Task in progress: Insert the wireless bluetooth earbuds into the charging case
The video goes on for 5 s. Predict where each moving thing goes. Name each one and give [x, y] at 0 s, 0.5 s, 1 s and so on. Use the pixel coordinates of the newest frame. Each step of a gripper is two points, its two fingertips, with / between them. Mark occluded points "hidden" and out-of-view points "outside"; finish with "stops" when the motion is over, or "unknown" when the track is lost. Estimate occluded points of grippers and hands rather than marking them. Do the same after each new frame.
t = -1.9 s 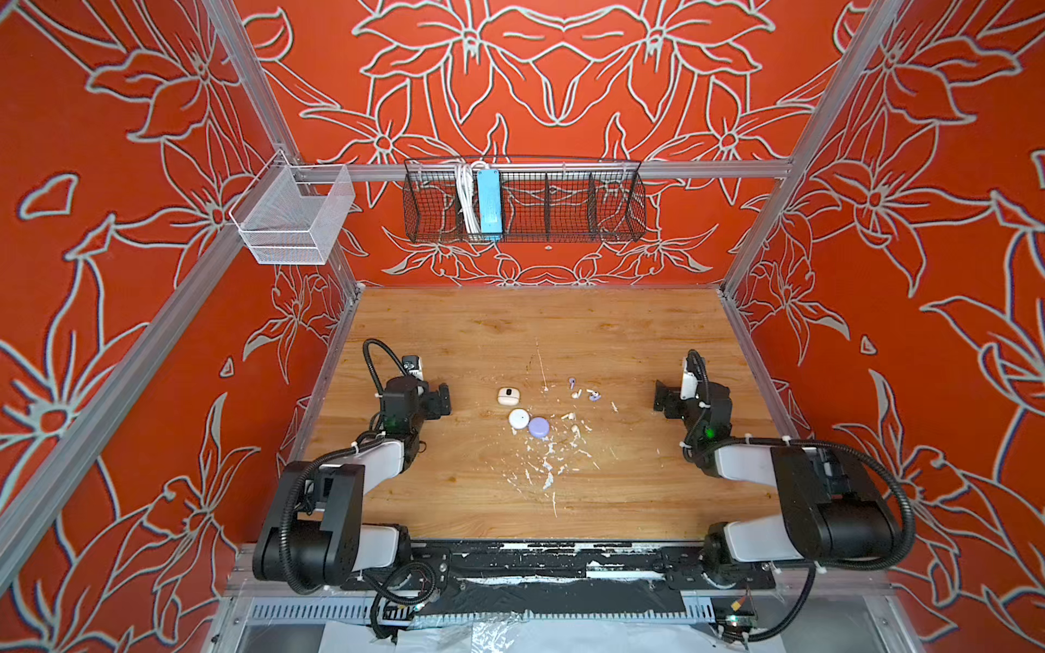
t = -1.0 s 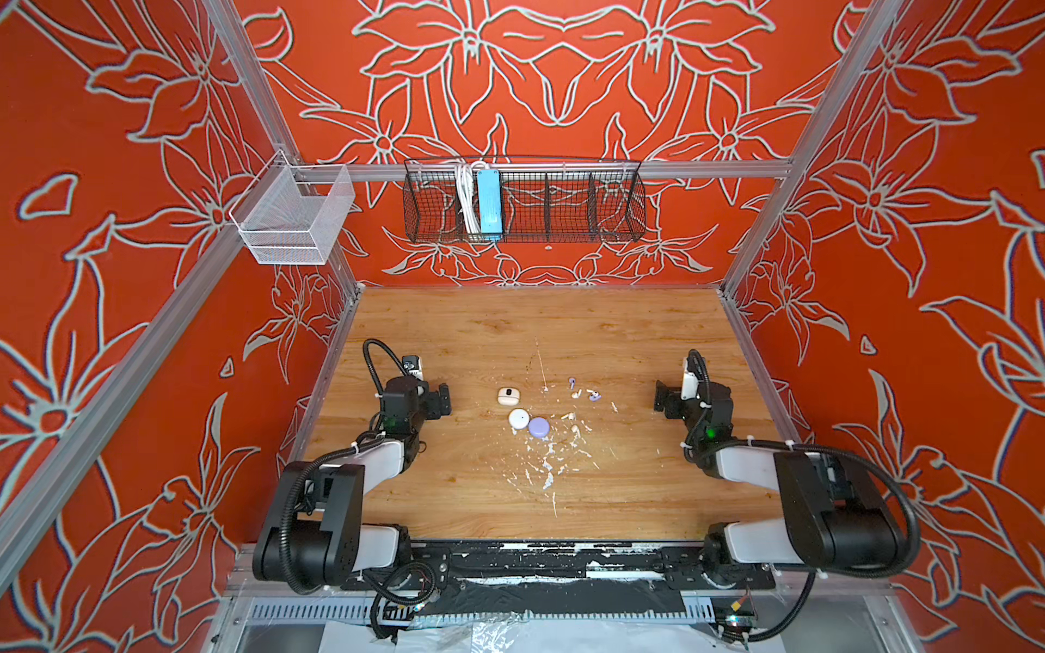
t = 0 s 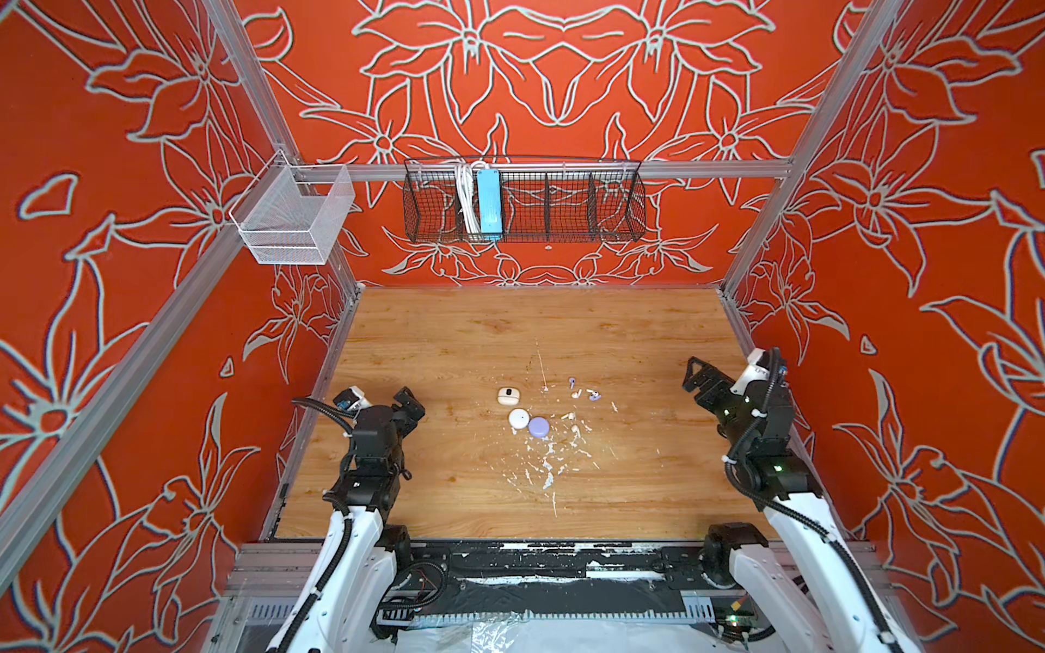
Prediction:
right gripper: [684, 385]/[692, 358] [589, 399]/[589, 372] [518, 403]/[517, 378] [493, 402]/[493, 377] [486, 405]/[484, 381] [481, 409]/[476, 386] [476, 414]/[469, 391] [486, 422]/[477, 401] [490, 417]/[480, 395] stops

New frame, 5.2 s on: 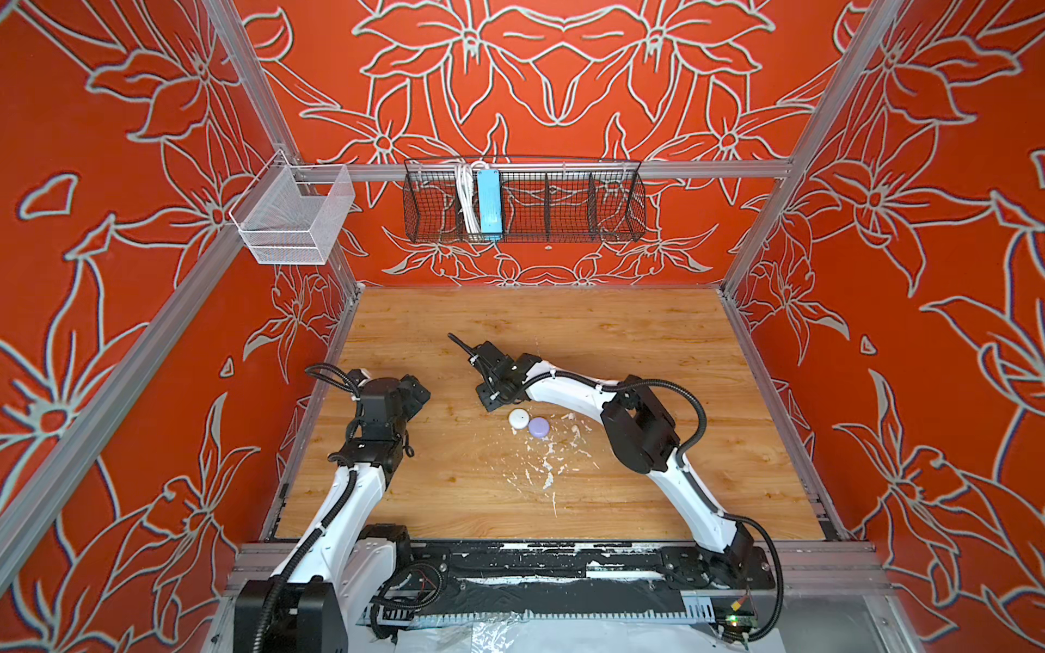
white charging case: hidden hidden hidden [549, 384] [557, 386] [552, 399] [549, 403] [547, 405] stops
left gripper: [413, 377]/[429, 397] [441, 373]/[447, 397] [470, 368]/[465, 398] [500, 374]/[485, 405] [509, 375]/[493, 406] [506, 392]/[518, 410] [518, 402]/[531, 418] [529, 406]/[537, 424] [534, 406]/[539, 426] [537, 408]/[540, 428] [543, 410]/[544, 425]
right gripper: [490, 410]/[480, 392] [509, 402]/[509, 381] [528, 393]/[538, 371] [541, 392]/[552, 376] [554, 394]/[565, 376] [550, 408]/[560, 389] [547, 413]/[557, 393] [545, 415]/[555, 395] stops

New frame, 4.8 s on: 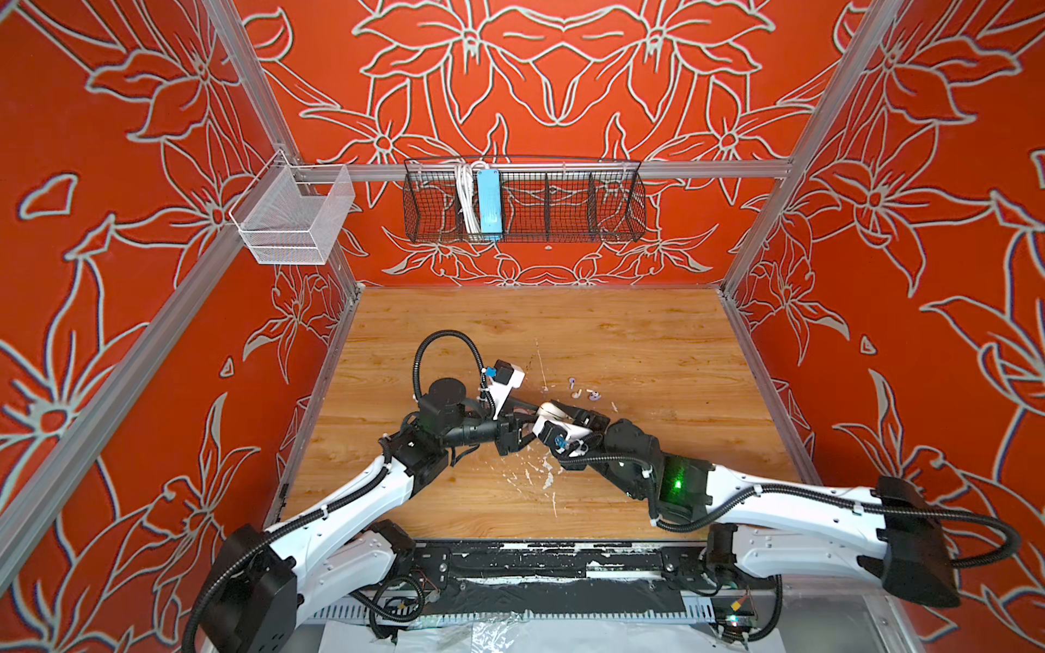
white charging case: [545, 411] [545, 411] [545, 411] [538, 432] [537, 447] [542, 467] stops
left gripper: [542, 410]/[544, 426] [544, 410]/[544, 424] [545, 411]/[545, 423] [538, 428]/[542, 440] [536, 441]/[542, 454] [540, 460]/[545, 475] stops
right gripper: [544, 421]/[552, 402] [544, 421]/[552, 402] [544, 421]/[552, 400] [554, 438]/[571, 402] [555, 462]/[568, 424] [550, 477]/[557, 449] [544, 477]/[550, 455] stops

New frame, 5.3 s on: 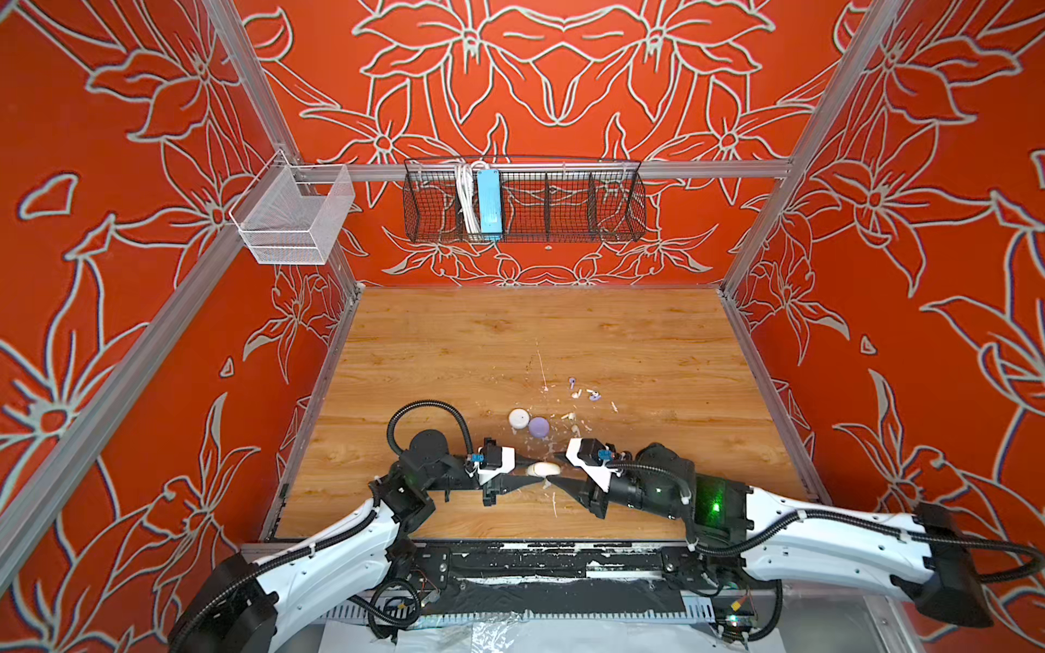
white charging case: [544, 469] [544, 466] [544, 464] [547, 482] [546, 477] [545, 478] [543, 479] [542, 474] [543, 469] [537, 445] [522, 404]
left gripper: [540, 462]/[545, 477] [540, 460]/[546, 474] [540, 457]/[547, 472] [545, 473]/[549, 488] [544, 471]/[547, 486] [543, 472]/[546, 486] [542, 472]/[545, 487] [540, 469]/[545, 484] [539, 467]/[545, 482] [532, 446]/[540, 458] [519, 406]/[529, 416]
right gripper: [545, 477]/[554, 455] [547, 473]/[555, 454] [549, 470]/[557, 452] [557, 441]/[567, 429] [567, 472]/[576, 442] [558, 486]/[565, 459] [545, 490]/[552, 470] [544, 481]/[552, 462] [547, 465]/[558, 445] [557, 447]/[567, 420] [594, 421]/[585, 384]

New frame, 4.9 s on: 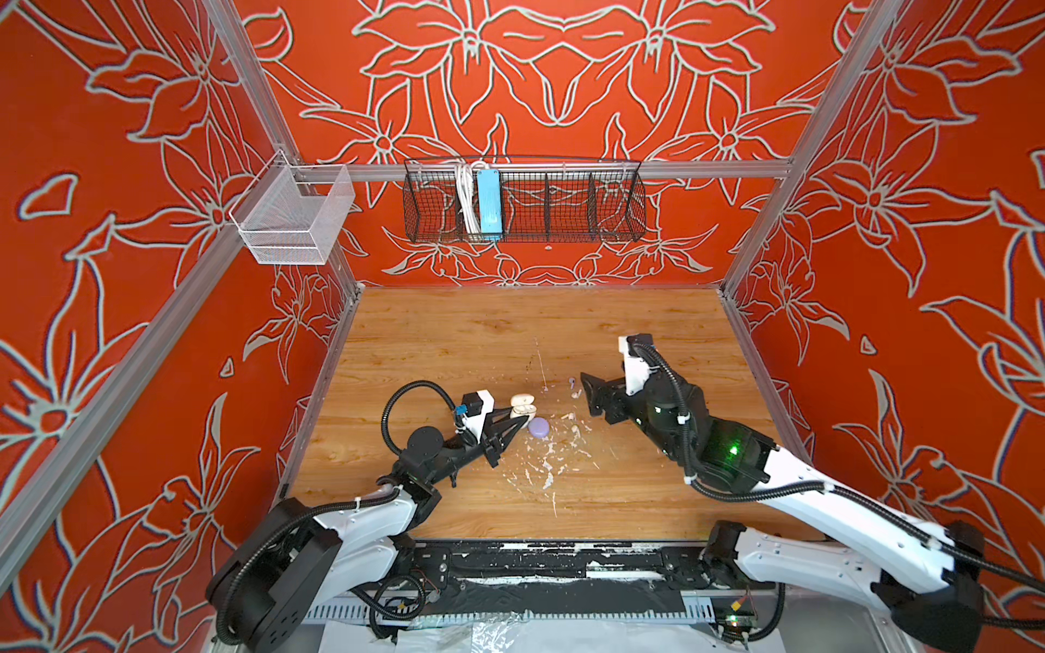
right gripper: [591, 413]/[581, 374] [604, 454]/[598, 424] [586, 458]/[579, 431] [571, 446]/[563, 421] [569, 442]/[561, 418] [568, 440]/[559, 417] [567, 438]/[557, 416] [567, 438]/[558, 417] [567, 437]/[559, 420] [569, 434]/[563, 420] [572, 421]/[565, 407]

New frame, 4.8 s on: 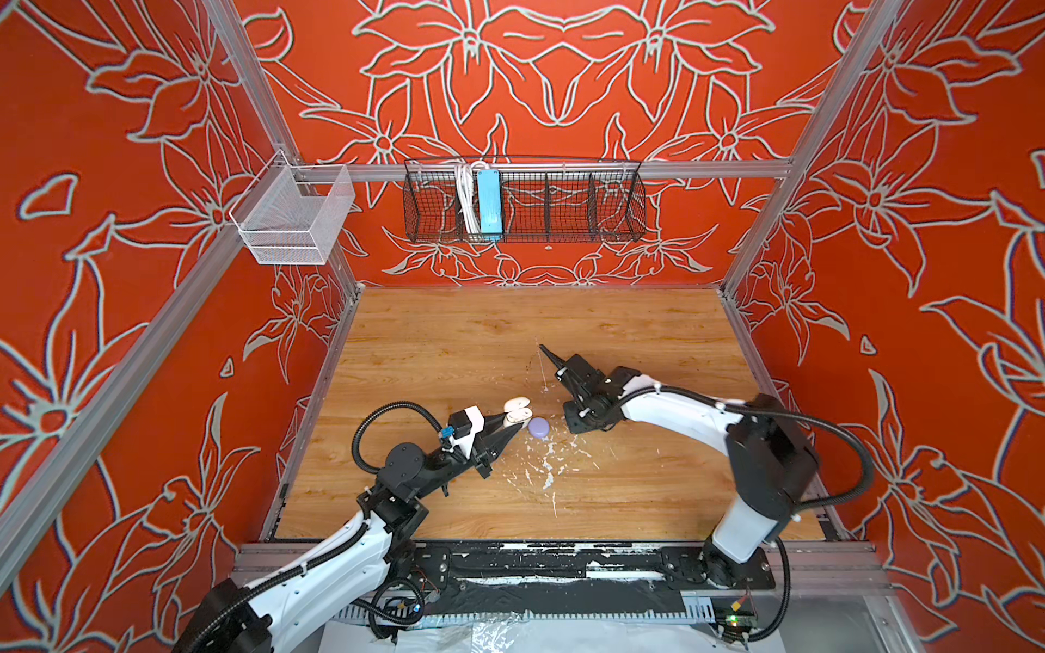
white charging case: [518, 410] [508, 410] [511, 419] [512, 427] stops
left gripper: [513, 413]/[524, 423] [505, 413]/[516, 421] [505, 424]/[516, 433] [505, 431]/[518, 441] stops
right gripper: [573, 431]/[567, 416] [570, 406]/[563, 393] [526, 426]/[532, 414] [519, 427]/[528, 416] stops

